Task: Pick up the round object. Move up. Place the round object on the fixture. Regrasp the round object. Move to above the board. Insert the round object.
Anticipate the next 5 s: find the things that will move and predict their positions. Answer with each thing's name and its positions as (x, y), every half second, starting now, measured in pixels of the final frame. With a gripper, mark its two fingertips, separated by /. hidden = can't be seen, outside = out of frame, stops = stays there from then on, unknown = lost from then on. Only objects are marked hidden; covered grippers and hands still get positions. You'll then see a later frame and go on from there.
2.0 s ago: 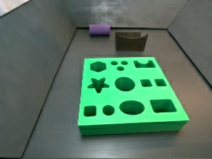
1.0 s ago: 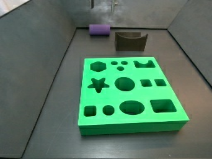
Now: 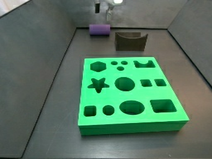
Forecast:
purple cylinder: (100, 30) (100, 30) (100, 30) (100, 30) (101, 30) (101, 30) (101, 25) (101, 17) (101, 5) hidden hidden
gripper: (109, 20)/(98, 14) (105, 27)/(99, 20) (99, 37)/(96, 29) (96, 38)/(94, 30) (96, 36)/(95, 32) (96, 36)/(95, 33) (96, 31)/(95, 28) (96, 24)/(95, 20) (96, 12)/(94, 10) outside outside

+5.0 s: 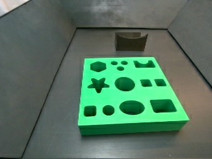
purple cylinder: hidden hidden hidden (129, 1) (132, 1) (132, 5) (131, 19) (131, 32) (130, 33) stops
gripper: outside outside outside (137, 3)/(126, 3) (141, 4)/(130, 5) (141, 4)/(130, 5) (138, 22)/(128, 22) (137, 36)/(128, 36) (137, 36)/(129, 36) (145, 29)/(125, 28) (149, 12)/(126, 12)

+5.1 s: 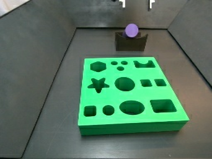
purple cylinder: (130, 34) (130, 34) (130, 34) (130, 34) (130, 34) (130, 34) (130, 34) (130, 34) (130, 34) (130, 34) (130, 27)
gripper: (149, 10)/(127, 10) (153, 1)/outside (152, 2)/outside (151, 2)/outside outside outside outside (144, 9)/(122, 8) (141, 24)/(121, 24) (139, 35)/(120, 35) (135, 31)/(126, 31)

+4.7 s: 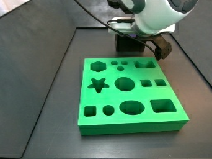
purple cylinder: (130, 34) (130, 22) (132, 8) hidden hidden hidden hidden hidden hidden (104, 1) (118, 18)
gripper: (136, 36)/(125, 36) (136, 24)/(127, 25) (138, 8)/(129, 9) outside outside outside outside outside outside outside (131, 6)/(109, 6)

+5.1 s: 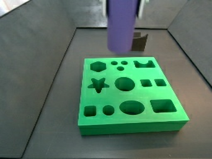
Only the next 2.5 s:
purple cylinder: (121, 22) (129, 48) (128, 62) (130, 67) (128, 65) (121, 75)
green board with shaped holes: (128, 93) (128, 93) (128, 93) (129, 92) (129, 90) (122, 87)
gripper: (133, 15)/(112, 15) (139, 47)/(121, 47) (137, 64)/(120, 64) (139, 66)/(123, 66) (137, 65)/(122, 65) (128, 73)/(114, 74)

